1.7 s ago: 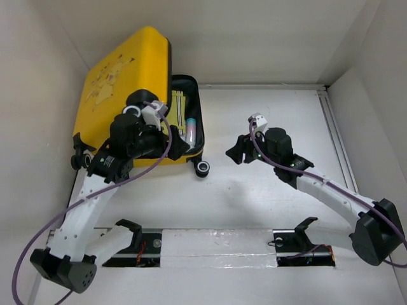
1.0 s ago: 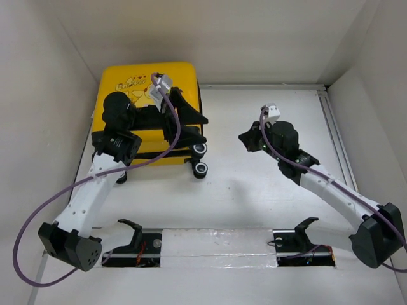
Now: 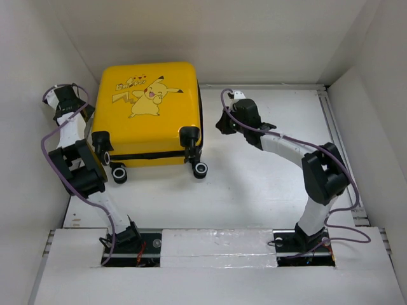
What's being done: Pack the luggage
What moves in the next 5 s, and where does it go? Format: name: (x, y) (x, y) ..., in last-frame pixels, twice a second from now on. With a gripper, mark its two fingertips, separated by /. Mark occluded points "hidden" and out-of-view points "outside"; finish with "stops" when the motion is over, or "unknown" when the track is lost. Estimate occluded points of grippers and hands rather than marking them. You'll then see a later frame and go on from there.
yellow Pikachu suitcase: (148, 116) (181, 118) (203, 125) (209, 128) (209, 128) (211, 128) (212, 128) (212, 128) (203, 123) (200, 121) (200, 121)
robot's left gripper: (82, 126)/(90, 113) (119, 144)/(125, 131) (144, 161)/(154, 146) (129, 86)/(140, 70) (138, 113)/(149, 100) (140, 158)/(147, 143) (142, 154)/(152, 141) (170, 141)/(183, 135) (183, 146)/(197, 142) (234, 149)/(239, 150) (202, 188)/(204, 189)
robot's right gripper: (216, 125)/(216, 125) (225, 111)/(226, 111) (265, 92)/(277, 94) (283, 129)/(283, 129) (252, 147)/(252, 147) (241, 100)/(243, 100) (256, 86)/(257, 86) (274, 146)/(274, 146) (256, 118)/(256, 118) (253, 158)/(254, 158) (242, 159)/(245, 156)

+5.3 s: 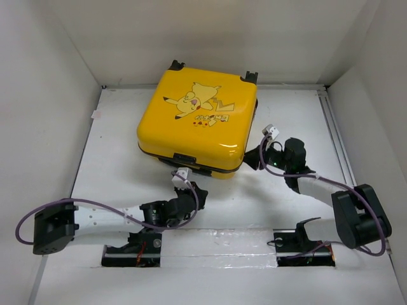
yellow Pikachu suitcase: (200, 121) (199, 120) (198, 118) (198, 117) (199, 116) (200, 115) (216, 119) (227, 123) (231, 126) (233, 128) (232, 129)
robot's left gripper: (204, 190)/(207, 190) (209, 177)/(212, 177) (211, 167)/(213, 167) (212, 165)/(223, 165) (146, 143)/(161, 131) (129, 123)/(132, 116) (147, 119)/(148, 118) (181, 147)/(182, 146) (156, 122)/(166, 108) (168, 89)/(178, 74) (182, 84)/(183, 80)
robot's right gripper: (240, 158)/(244, 154) (236, 156)/(236, 156) (232, 171)/(232, 171) (222, 172)/(222, 172) (220, 173)/(220, 173) (222, 174)/(222, 174) (208, 171)/(208, 171) (184, 175)/(184, 175) (189, 182)/(189, 182) (193, 191)/(193, 191) (193, 192)/(193, 192)

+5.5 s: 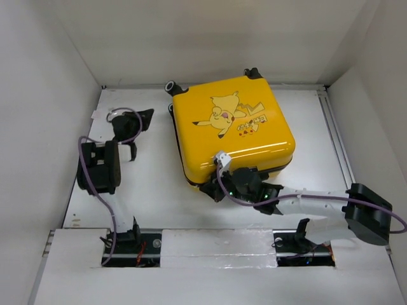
yellow Pikachu suitcase: (232, 130) (233, 127) (233, 127) (233, 127) (238, 119) (245, 106) (248, 107) (248, 107) (248, 107) (248, 107) (244, 110)
robot's left gripper: (154, 110)/(153, 109) (152, 109)/(154, 94) (168, 86)/(173, 72) (184, 83)/(186, 71) (169, 87)/(169, 86) (167, 118)/(168, 113) (171, 79)/(176, 65) (180, 92)/(186, 75) (191, 86)/(190, 69) (190, 84)/(188, 74) (183, 90)/(181, 81)
robot's right gripper: (201, 186)/(201, 186) (222, 174)/(222, 174) (208, 196)/(214, 189) (203, 194)/(212, 187) (215, 188)/(224, 182) (246, 154)/(256, 153) (244, 170)/(255, 166) (243, 173)/(256, 170) (242, 175)/(255, 171) (245, 172)/(258, 169) (242, 167)/(252, 164)

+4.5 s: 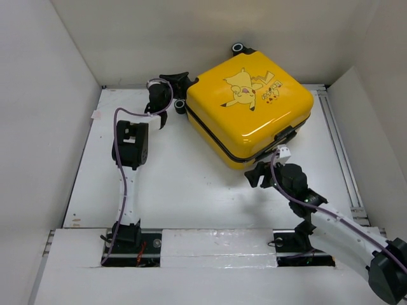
yellow Pikachu suitcase: (248, 107) (244, 110) (241, 111) (237, 112) (224, 114) (217, 114) (216, 113) (216, 113) (215, 113) (221, 111) (234, 109)
robot's left gripper: (190, 84)/(188, 74) (183, 90)/(181, 81) (179, 94)/(178, 84) (175, 97)/(174, 87) (150, 109)/(150, 99) (159, 120)/(160, 119) (180, 147)/(181, 146) (192, 160)/(193, 159) (192, 160)/(194, 159) (199, 160)/(201, 160) (239, 161)/(241, 161)
robot's right gripper: (245, 172)/(258, 169) (242, 167)/(252, 164) (245, 166)/(252, 164) (245, 168)/(245, 168) (221, 178)/(221, 178) (241, 148)/(241, 148) (221, 175)/(229, 168) (217, 167)/(222, 164) (215, 166)/(216, 166) (220, 170)/(220, 170) (228, 179)/(228, 179)

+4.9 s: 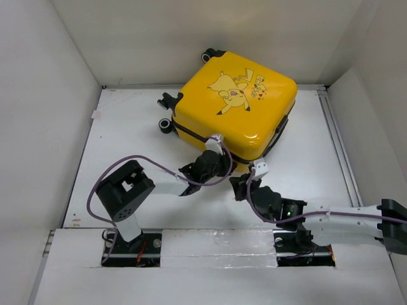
robot's left gripper: (234, 163)/(236, 163) (203, 147)/(217, 145) (148, 123)/(151, 104) (169, 111)/(166, 94) (174, 104)/(170, 92) (174, 103)/(170, 93) (173, 103)/(170, 93) (172, 104)/(169, 94) (173, 113)/(171, 104) (171, 110)/(170, 101) (170, 103)/(170, 93)
robot's right gripper: (231, 177)/(231, 177) (227, 175)/(227, 175) (222, 181)/(231, 177) (227, 184)/(240, 179) (254, 159)/(268, 160) (254, 160)/(262, 159) (254, 160)/(259, 159) (251, 162)/(253, 162) (226, 163)/(226, 163) (251, 170)/(262, 171) (255, 162)/(266, 162)

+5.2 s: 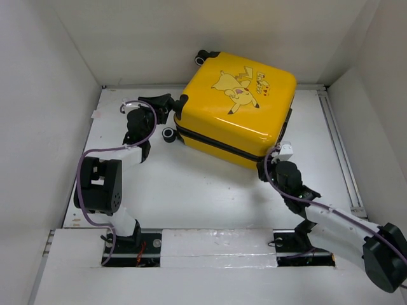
robot's left gripper: (169, 105)/(170, 95) (169, 110)/(169, 100) (166, 120)/(165, 111) (167, 124)/(168, 116) (167, 124)/(168, 115) (167, 119)/(169, 110) (167, 119)/(169, 110) (167, 119)/(170, 110) (167, 119)/(170, 111) (167, 120)/(170, 112) (184, 137)/(187, 131)
robot's right gripper: (258, 163)/(261, 163) (258, 165)/(259, 165) (221, 171)/(221, 171) (228, 168)/(230, 166) (260, 169)/(270, 170) (261, 165)/(269, 165) (264, 165)/(265, 165) (263, 162)/(269, 161) (266, 159)/(268, 159) (232, 162)/(233, 162) (189, 167)/(189, 167)

